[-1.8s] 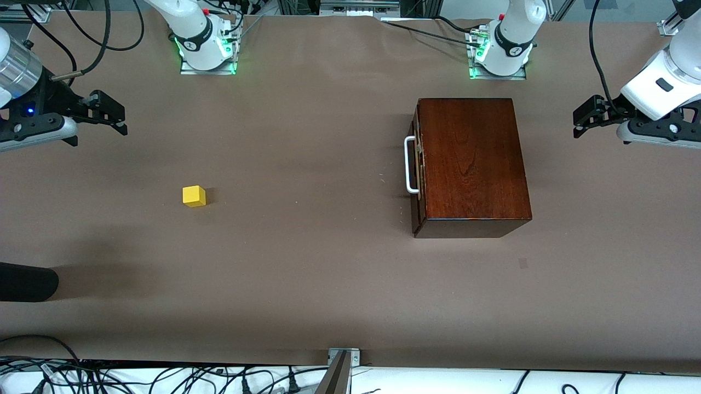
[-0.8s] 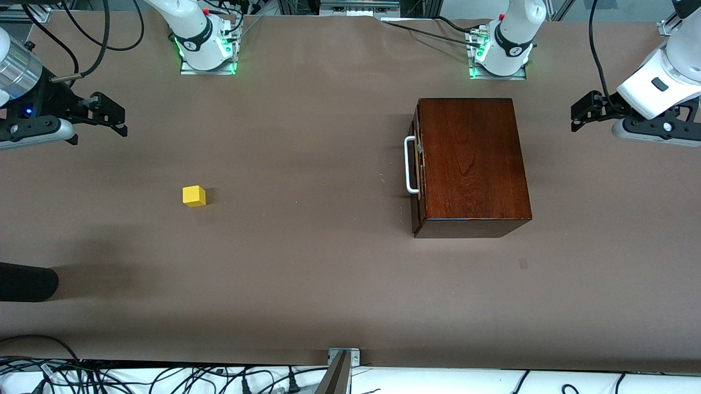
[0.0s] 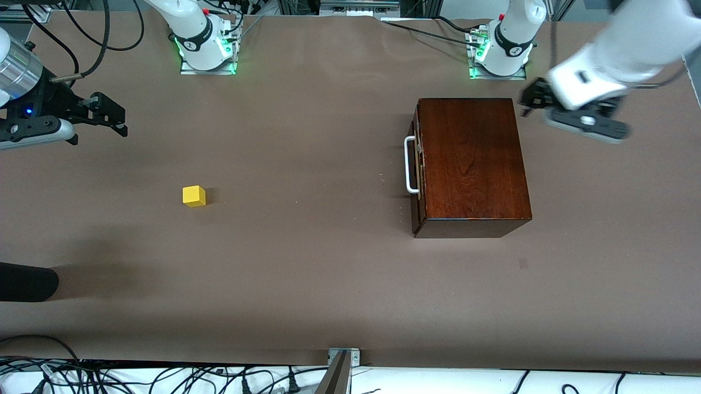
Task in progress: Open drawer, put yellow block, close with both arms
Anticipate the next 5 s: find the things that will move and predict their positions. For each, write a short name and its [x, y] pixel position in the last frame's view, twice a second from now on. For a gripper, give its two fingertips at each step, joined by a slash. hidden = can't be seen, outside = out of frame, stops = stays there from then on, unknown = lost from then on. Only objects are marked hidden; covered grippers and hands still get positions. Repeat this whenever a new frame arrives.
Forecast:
wooden drawer with white handle: [462, 166] [462, 166] [462, 166] [462, 166] [460, 166] [453, 166] [432, 166] [425, 166] stops
robot's left gripper: [529, 113]/[572, 124] [428, 133]/[466, 145] [396, 155]/[431, 160] [383, 154]/[414, 156] [380, 161]/[410, 162] [366, 163]/[396, 164] [346, 168]/[377, 168] [330, 167]/[362, 167] [352, 163]/[385, 160] [445, 162]/[486, 158] [535, 166]/[580, 171]
robot's right gripper: [78, 141]/[124, 133] [78, 141]/[124, 133] [78, 141]/[124, 133] [78, 141]/[124, 133] [78, 141]/[124, 133] [78, 141]/[124, 133] [82, 141]/[127, 134] [115, 168]/[154, 161] [150, 195]/[184, 188] [173, 202]/[203, 196] [177, 200]/[206, 195]

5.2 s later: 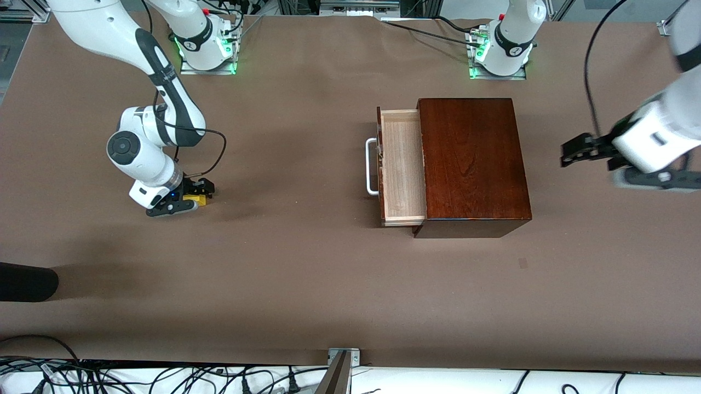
yellow block: [194, 196] [195, 196] [196, 197] [256, 187] [333, 167] [384, 145] [408, 132] [399, 142] [395, 149] stops
robot's left gripper: [566, 160]/[610, 163] [601, 143]/[650, 143] [600, 134]/[646, 135] [599, 135]/[646, 135] [598, 135]/[645, 136] [598, 135]/[645, 136] [599, 135]/[647, 137] [597, 135]/[645, 137] [597, 135]/[644, 137] [596, 135]/[643, 137] [590, 133]/[637, 136]
robot's right gripper: [179, 201]/[208, 196] [185, 202]/[202, 199] [181, 204]/[198, 198] [235, 197]/[252, 185] [328, 178]/[340, 163] [392, 147]/[398, 130] [410, 143]/[412, 127] [402, 152]/[402, 137] [398, 158]/[397, 143] [397, 162]/[396, 144] [403, 159]/[402, 132]

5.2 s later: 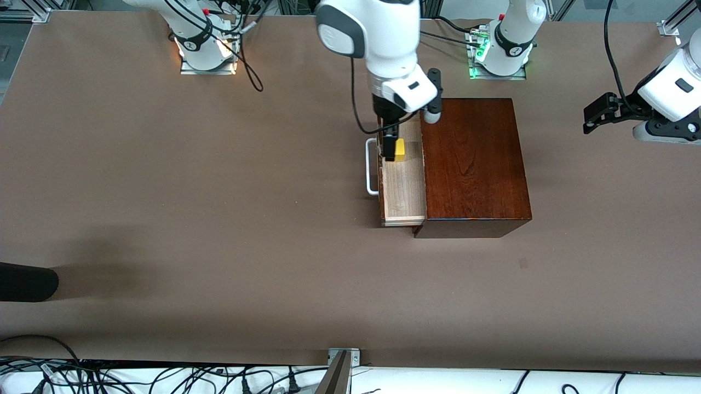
yellow block: [395, 150] [395, 150] [395, 150] [395, 150] [395, 150] [398, 150] [411, 151] hidden hidden hidden hidden
wooden drawer with white handle: [424, 166] [424, 166] [424, 166] [424, 166] [424, 166] [426, 166] [444, 166] [462, 166] stops
robot's left gripper: [587, 128]/[635, 132] [552, 121]/[597, 130] [466, 102]/[502, 123] [394, 100]/[422, 123] [352, 135]/[365, 165] [345, 140]/[346, 168] [388, 141]/[386, 171] [404, 141]/[405, 171] [395, 135]/[402, 166] [458, 152]/[480, 186] [542, 163]/[585, 187]
robot's right gripper: [392, 159]/[394, 131] [287, 187]/[312, 154] [156, 175]/[197, 144] [92, 149]/[135, 129] [74, 145]/[118, 129] [67, 145]/[112, 130] [68, 148]/[112, 134] [66, 153]/[110, 140] stops

